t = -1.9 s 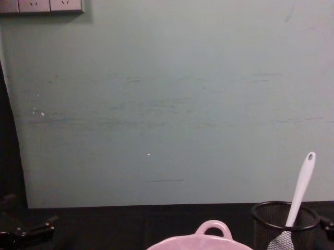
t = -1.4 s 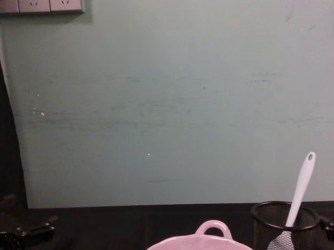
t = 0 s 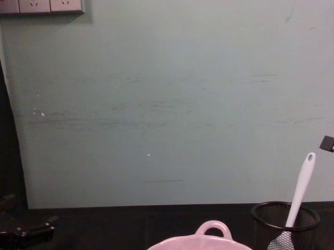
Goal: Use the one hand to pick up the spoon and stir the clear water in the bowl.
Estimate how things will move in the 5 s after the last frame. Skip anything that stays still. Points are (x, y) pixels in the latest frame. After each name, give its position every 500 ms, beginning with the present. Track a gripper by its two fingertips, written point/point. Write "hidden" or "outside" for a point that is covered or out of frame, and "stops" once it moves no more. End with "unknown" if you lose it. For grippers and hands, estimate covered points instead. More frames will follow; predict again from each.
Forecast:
white silicone spatula: (291, 219) (291, 219) (291, 219) (291, 219) (291, 219) (291, 218) (293, 213) (281, 186) (265, 153) (249, 121) (228, 139)
robot's right gripper: (325, 144)/outside (300, 152)/(327, 171) (287, 152)/(314, 171) (284, 155)/(310, 173) (287, 156)/(307, 169) (295, 161)/(302, 165) (297, 160)/(301, 163) (298, 126)/(302, 128) (293, 72)/(296, 73) (249, 45)/(253, 46) (195, 80)/(198, 79)

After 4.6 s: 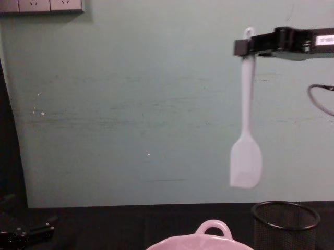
white silicone spatula: (246, 115) (223, 145) (200, 176) (186, 194) (186, 194) (185, 191) (180, 207) (176, 221) (180, 211) (197, 207) (182, 221)
robot's right gripper: (239, 49)/(242, 49) (187, 90)/(191, 89) (175, 120)/(179, 119) (174, 130)/(178, 129) (174, 129)/(177, 128) (174, 126)/(177, 125) (173, 142)/(177, 140) (155, 163)/(158, 161) (157, 154)/(161, 151) (178, 150)/(181, 147) (174, 156)/(178, 153)

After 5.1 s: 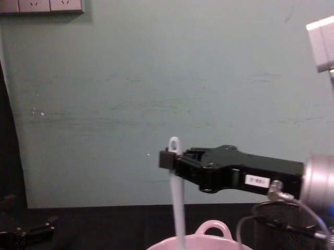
white silicone spatula: (180, 224) (163, 214) (200, 204) (200, 222) (163, 215) (196, 203) (181, 212) (166, 217) (186, 208) (194, 217) (184, 224)
robot's right gripper: (161, 158)/(165, 155) (146, 151)/(150, 149) (182, 146)/(186, 143) (184, 157)/(188, 154) (147, 153)/(151, 150) (179, 146)/(183, 143) (193, 153)/(197, 151) (153, 154)/(158, 151) (177, 147)/(181, 145) (196, 155)/(201, 152) (161, 166)/(165, 163)

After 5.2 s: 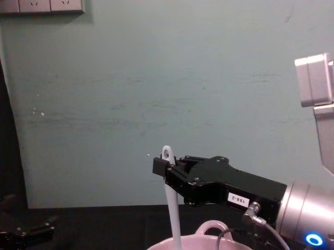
white silicone spatula: (175, 226) (199, 218) (205, 221) (181, 217) (170, 220) (165, 224) (163, 224) (187, 213) (206, 217) (188, 225) (158, 219)
robot's right gripper: (157, 164)/(162, 161) (182, 158)/(187, 155) (197, 157)/(202, 155) (160, 154)/(165, 151) (180, 149)/(185, 146) (179, 158)/(184, 155) (141, 159)/(146, 155) (169, 153)/(173, 150) (196, 154)/(201, 151) (164, 168)/(169, 165) (136, 159)/(141, 156)

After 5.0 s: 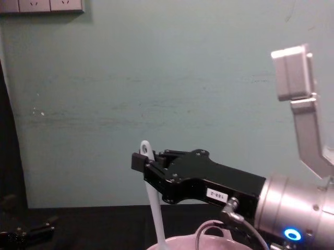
white silicone spatula: (158, 219) (182, 218) (206, 216) (182, 228) (160, 219) (179, 209) (195, 211) (175, 222) (172, 219) (196, 210) (190, 211)
robot's right gripper: (136, 159)/(141, 156) (163, 155)/(168, 151) (191, 156)/(195, 153) (163, 163)/(168, 160) (135, 155)/(140, 152) (159, 151)/(163, 147) (184, 153)/(188, 150) (152, 164)/(157, 160) (141, 154)/(146, 150) (176, 152)/(181, 148) (172, 148)/(177, 145)

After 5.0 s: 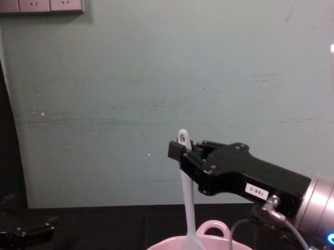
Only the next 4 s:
white silicone spatula: (190, 211) (207, 157) (272, 145) (300, 150) (302, 156) (303, 154) (304, 152) (301, 174) (298, 196)
robot's right gripper: (172, 148)/(177, 145) (202, 83)/(207, 82) (280, 63)/(284, 64) (316, 82)/(320, 84) (314, 92)/(318, 94) (315, 94)/(319, 96) (316, 87)/(320, 89) (302, 116)/(305, 118) (299, 142)/(302, 145)

